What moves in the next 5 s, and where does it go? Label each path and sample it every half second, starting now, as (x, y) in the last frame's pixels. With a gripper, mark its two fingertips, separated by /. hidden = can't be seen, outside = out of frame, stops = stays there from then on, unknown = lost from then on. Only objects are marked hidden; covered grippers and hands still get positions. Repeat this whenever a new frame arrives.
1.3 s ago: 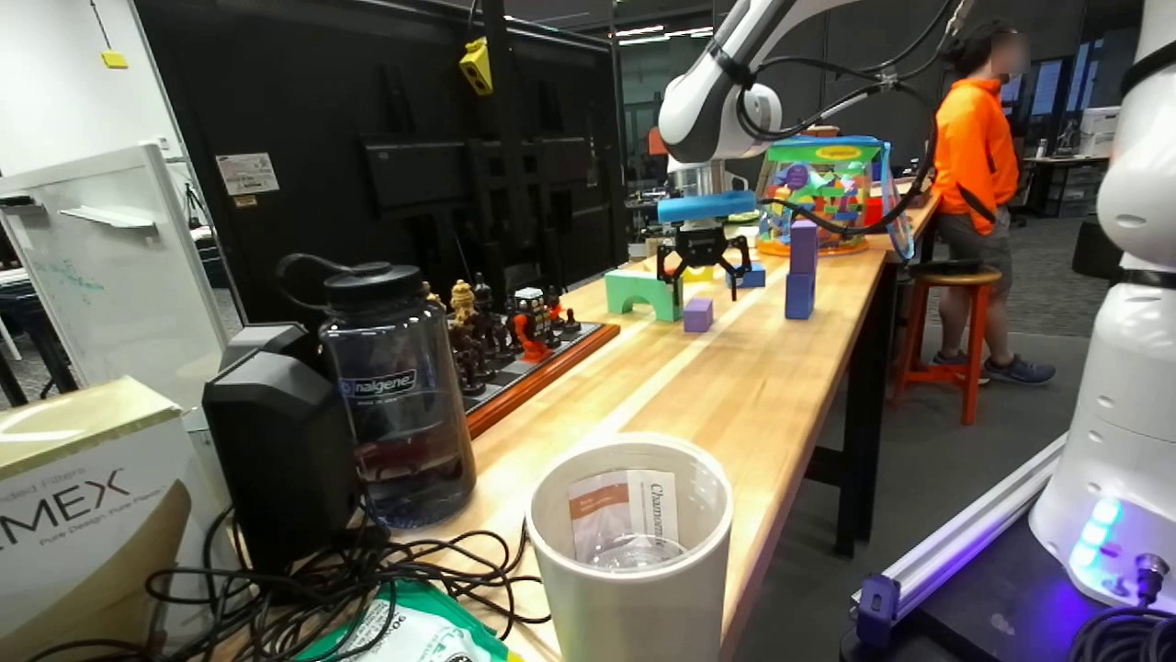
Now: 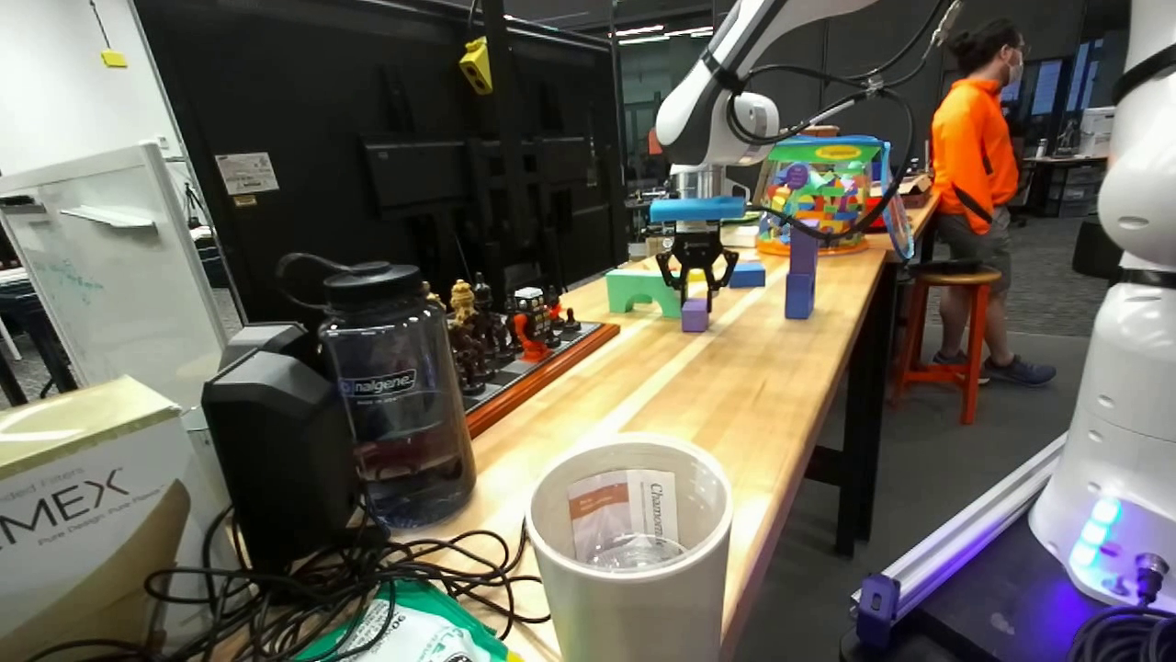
small purple cube: (695, 316) (706, 287) (720, 244) (741, 203) (772, 184) (797, 181) (801, 187) (804, 195) (805, 201) (806, 205) (807, 211)
gripper: (709, 313)/(686, 313) (719, 293)/(695, 294) (733, 245)/(708, 244) (756, 203)/(731, 201) (791, 186)/(765, 185) (816, 183)/(790, 182) (821, 187)/(795, 187) (820, 198)/(794, 198) (826, 202)/(801, 203) stops

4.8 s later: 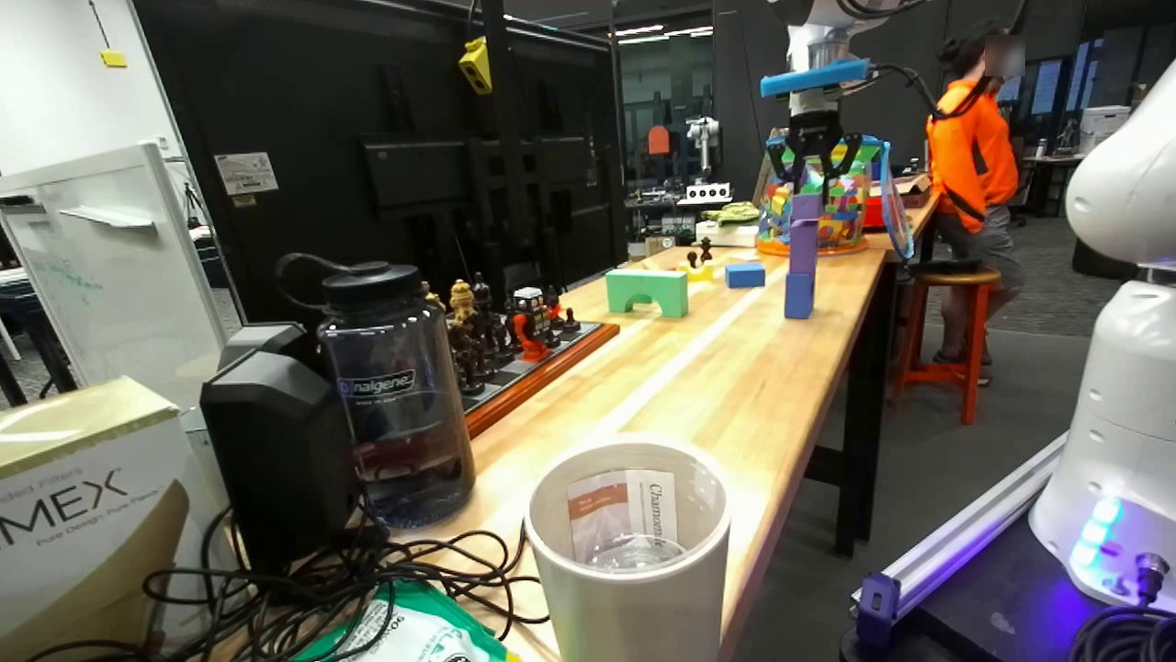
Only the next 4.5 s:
gripper: (824, 207)/(799, 208) (830, 205)/(790, 207) (836, 197)/(779, 202) (819, 194)/(760, 199) (809, 200)/(748, 209) (812, 225)/(750, 237) (821, 248)/(759, 264) (825, 261)/(766, 282) (833, 258)/(785, 291) (834, 260)/(786, 293)

